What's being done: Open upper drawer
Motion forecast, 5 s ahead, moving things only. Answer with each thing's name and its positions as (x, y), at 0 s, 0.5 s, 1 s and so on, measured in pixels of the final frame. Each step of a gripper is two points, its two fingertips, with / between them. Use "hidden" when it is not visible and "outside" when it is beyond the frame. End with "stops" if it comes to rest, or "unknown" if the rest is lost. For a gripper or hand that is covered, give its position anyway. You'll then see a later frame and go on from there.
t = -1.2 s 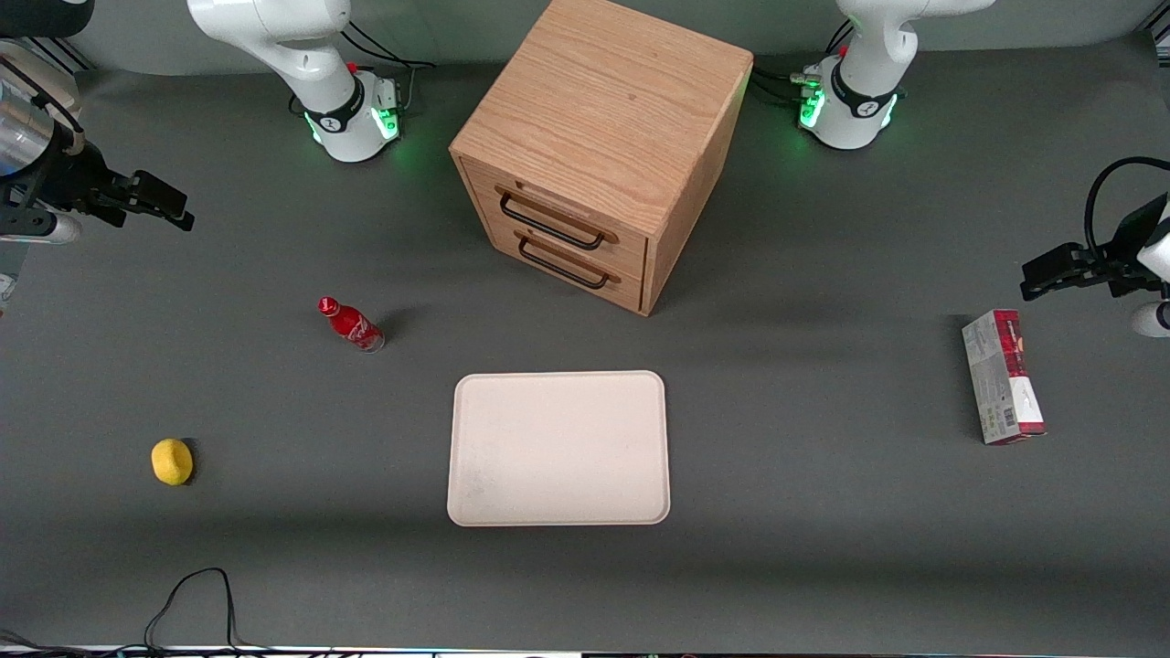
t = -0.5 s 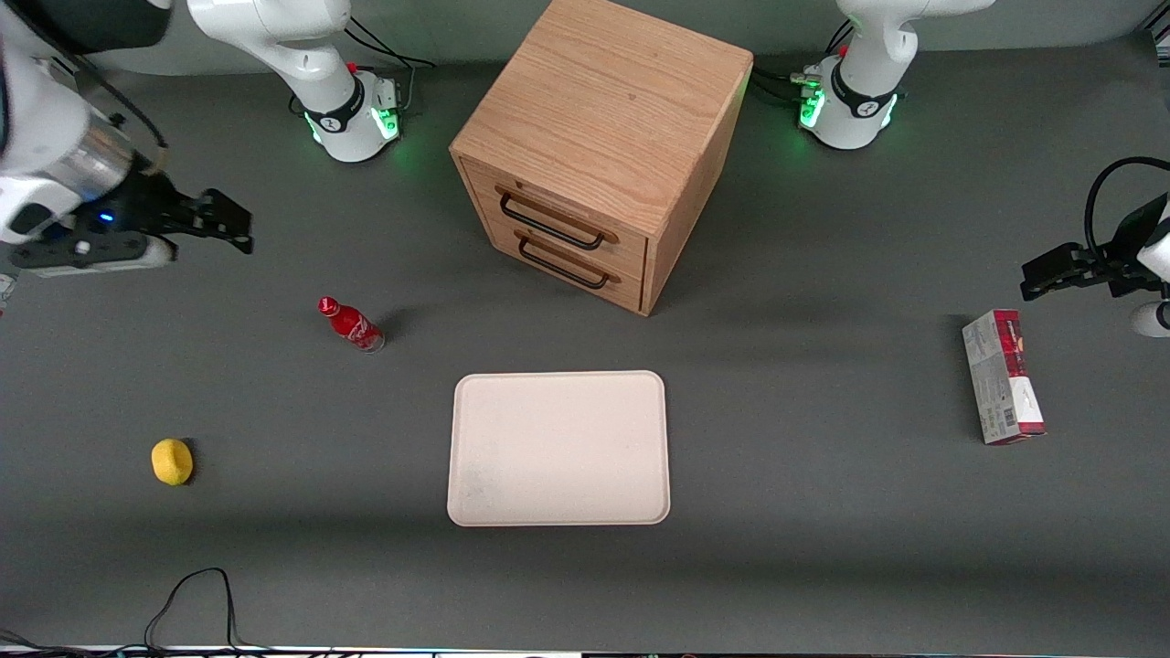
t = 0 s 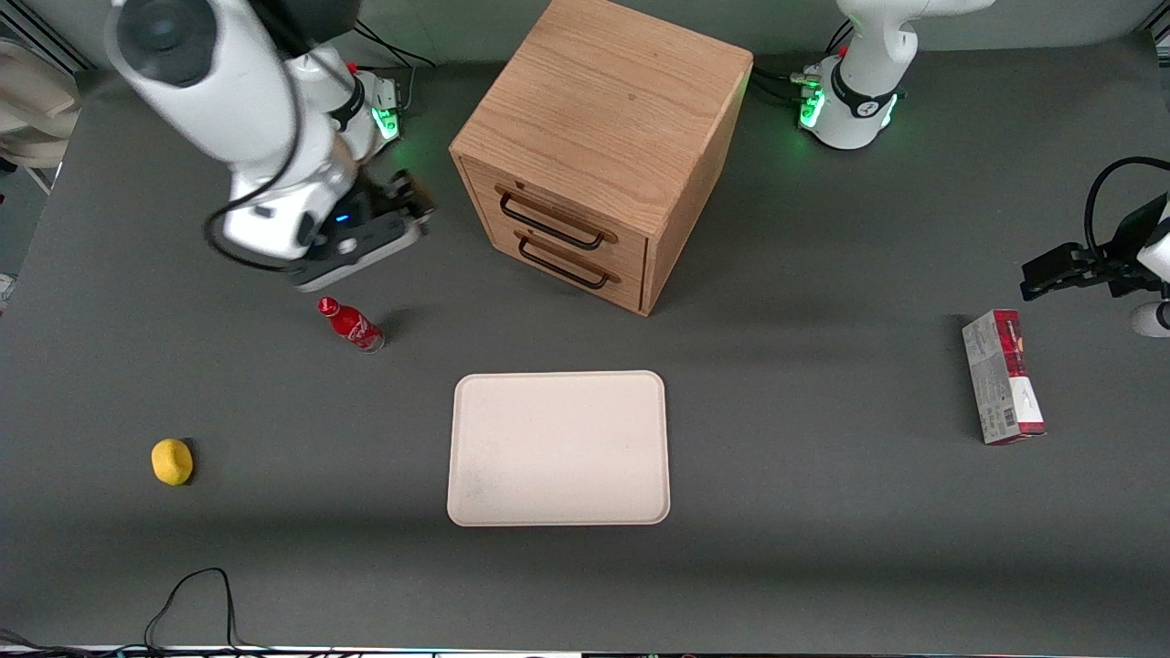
wooden upper drawer with black handle: (589, 157) (589, 157) (589, 157) (589, 157) (589, 157) (589, 157) (563, 201) (536, 247) (518, 279) (512, 289) (512, 289)
gripper: (360, 261)/(424, 229) (466, 212)/(514, 166) (512, 258)/(546, 208) (528, 266)/(557, 216) (528, 273)/(554, 222) (524, 280)/(549, 230) (496, 323)/(522, 273) (446, 382)/(476, 330) (407, 411)/(443, 361) (351, 437)/(398, 385) (171, 366)/(233, 334)

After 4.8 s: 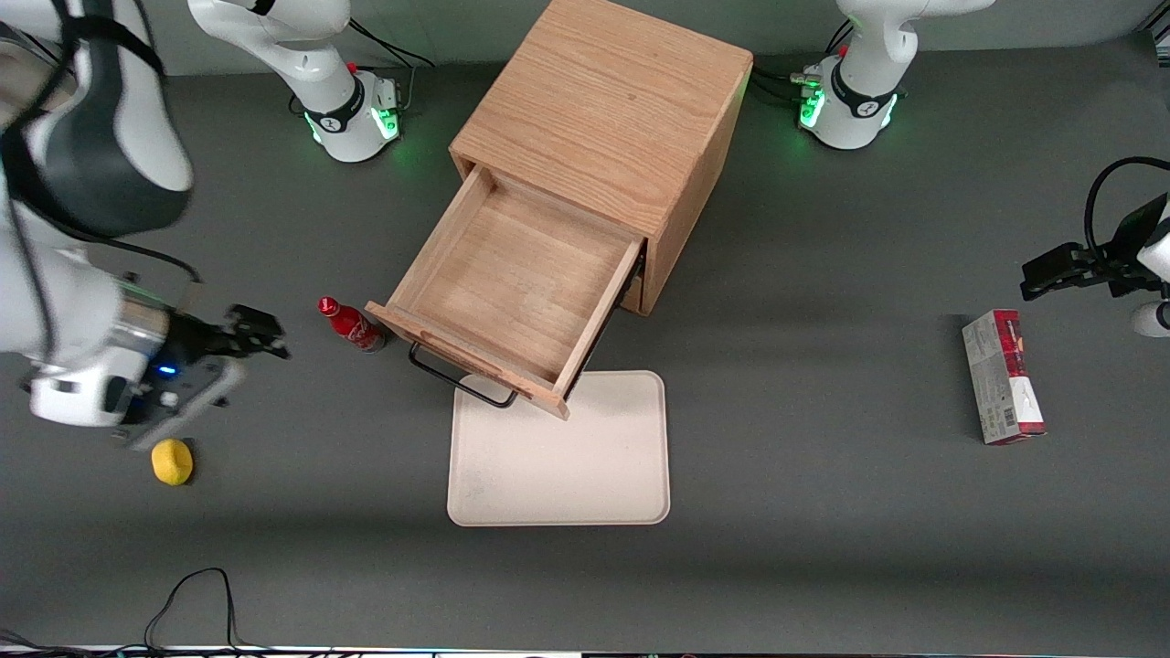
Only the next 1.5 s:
gripper: (224, 397)/(282, 354) (162, 292)/(227, 283) (146, 235)/(214, 227) (157, 236)/(221, 237)

